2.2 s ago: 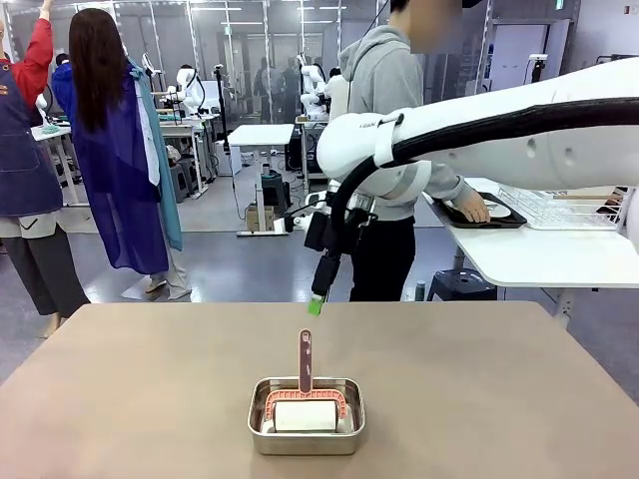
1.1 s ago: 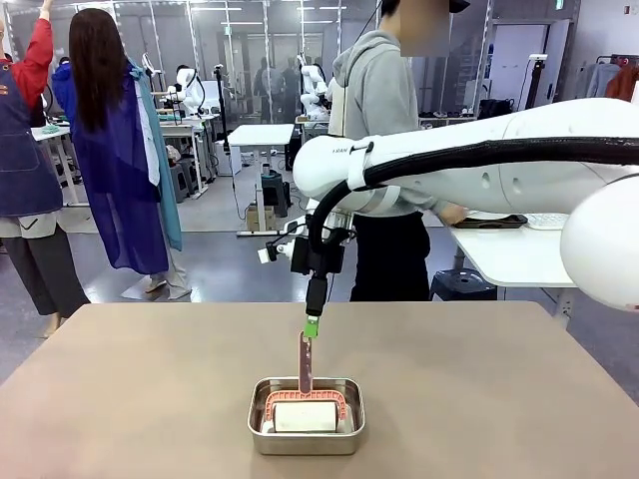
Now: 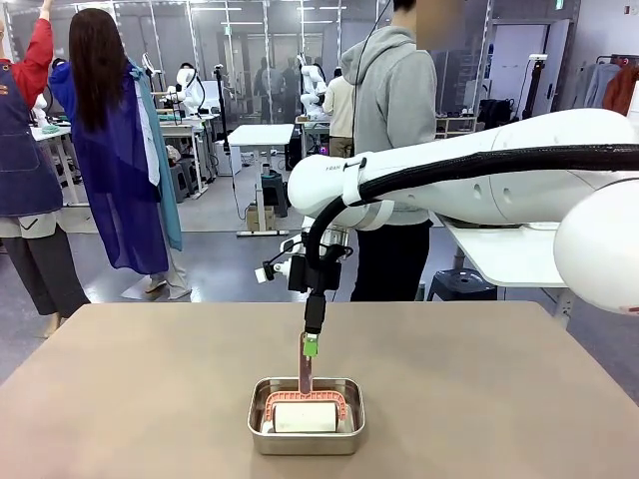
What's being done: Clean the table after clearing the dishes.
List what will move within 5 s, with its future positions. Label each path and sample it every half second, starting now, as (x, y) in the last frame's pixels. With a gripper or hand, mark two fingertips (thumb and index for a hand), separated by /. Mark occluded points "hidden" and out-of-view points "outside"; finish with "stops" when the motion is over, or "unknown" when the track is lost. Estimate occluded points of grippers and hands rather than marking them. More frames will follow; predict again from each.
pink lint roller: (306, 396) (306, 396) (306, 396) (306, 397) (306, 397) (306, 398) (306, 398) (310, 389) (315, 380) (361, 336) (387, 361)
hand on the left: outside (450, 134)/(457, 135) outside (458, 135)/(466, 137) (462, 134)/(470, 135) (467, 134)/(474, 134) (471, 134)/(478, 132) (492, 139)/(500, 140) (513, 144)/(521, 149) (477, 201)/(471, 203) (476, 203)/(469, 211)
robot's right gripper: (311, 347)/(309, 355) (312, 349)/(310, 357) (313, 346)/(311, 355) (310, 342)/(310, 352) (303, 347)/(303, 356) (304, 354)/(305, 360) (304, 361)/(305, 365) (306, 359)/(307, 361) (316, 345)/(315, 346) (366, 296)/(362, 296) (403, 323)/(394, 323)

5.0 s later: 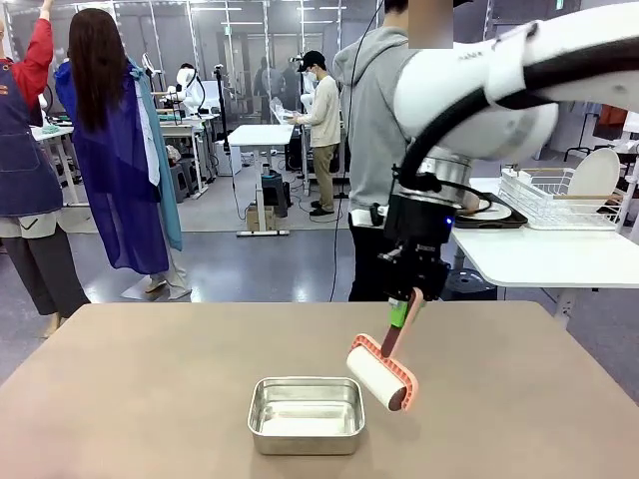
pink lint roller: (387, 361) (407, 371) (404, 367) (411, 363) (426, 367) (441, 370) (473, 372) (531, 372) (555, 352) (539, 323) (539, 325)
dark dish cloth: hidden hidden hidden (463, 153) (464, 149) (465, 146) (460, 148) (448, 158) (441, 166) (439, 170) hidden
hand on the left: (476, 203)/(469, 211) outside outside (460, 147)/(464, 152) (460, 142)/(465, 147) (460, 137)/(465, 142) (473, 132)/(478, 137) (504, 126)/(511, 130) (522, 123)/(530, 126) outside (504, 198)/(509, 205)
robot's right gripper: (403, 323)/(394, 323) (430, 337)/(419, 337) (429, 335)/(417, 334) (431, 343)/(420, 338) (415, 347)/(405, 342) (427, 353)/(417, 350) (499, 350)/(487, 349) (560, 354)/(546, 355) (566, 326)/(552, 328) (559, 296)/(544, 297) (561, 299)/(546, 300)

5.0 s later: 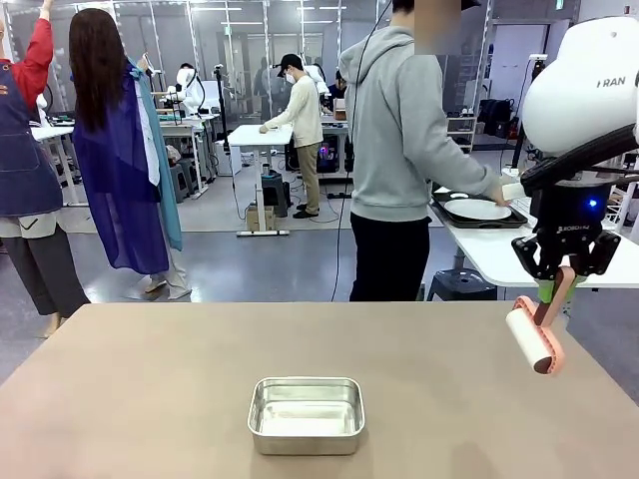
pink lint roller: (539, 325) (512, 302) (484, 278) (400, 280) (305, 336) (291, 350) (306, 365) (313, 375) (311, 382) stops
white plate: (477, 209) hidden hidden hidden (479, 186) (486, 183) (475, 178) hidden hidden hidden hidden
hand on the left: (504, 198)/(509, 205) outside outside outside (473, 179)/(474, 188) (478, 181)/(474, 189) outside outside outside outside (407, 242)/(415, 246)
robot's right gripper: (561, 299)/(546, 300) (561, 297)/(546, 298) (545, 280)/(531, 282) (384, 234)/(376, 242) (292, 300)/(290, 308) (294, 309)/(292, 318) (305, 329)/(306, 337) (314, 337)/(316, 344) (308, 346)/(311, 357) (309, 324)/(313, 340) (313, 312)/(318, 332)

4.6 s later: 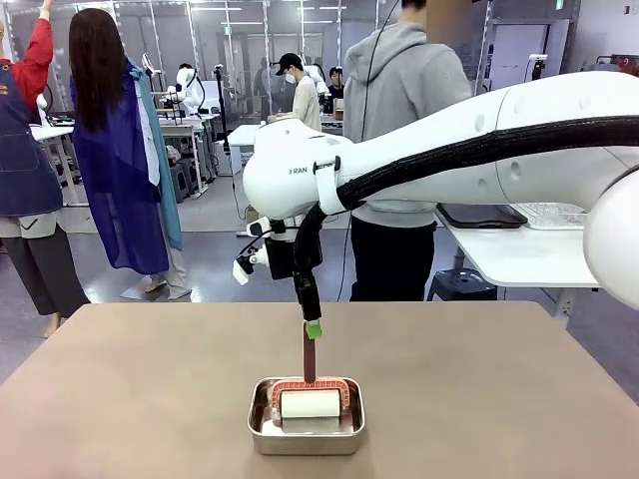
hand on the left: outside (407, 242)/(415, 246) (394, 249)/(402, 251) (404, 244)/(413, 249) (384, 244)/(393, 249) (331, 252)/(335, 257) (256, 264)/(254, 272) (250, 264)/(248, 271) (256, 273)/(254, 282) (278, 286)/(276, 295) (259, 289)/(256, 298)
hand on the right: outside outside outside outside (403, 224)/(407, 230) (384, 234)/(387, 241) (353, 252)/(354, 259) (350, 266)/(353, 274) (362, 280)/(364, 289) (383, 290)/(386, 299) (364, 294)/(368, 301)
robot's right gripper: (309, 316)/(314, 336) (313, 312)/(318, 332) (312, 313)/(317, 333) (312, 313)/(317, 333) (311, 302)/(312, 319) (385, 235)/(388, 220) (474, 244)/(484, 207) (589, 283)/(602, 242) outside (637, 298)/outside (637, 298)/outside

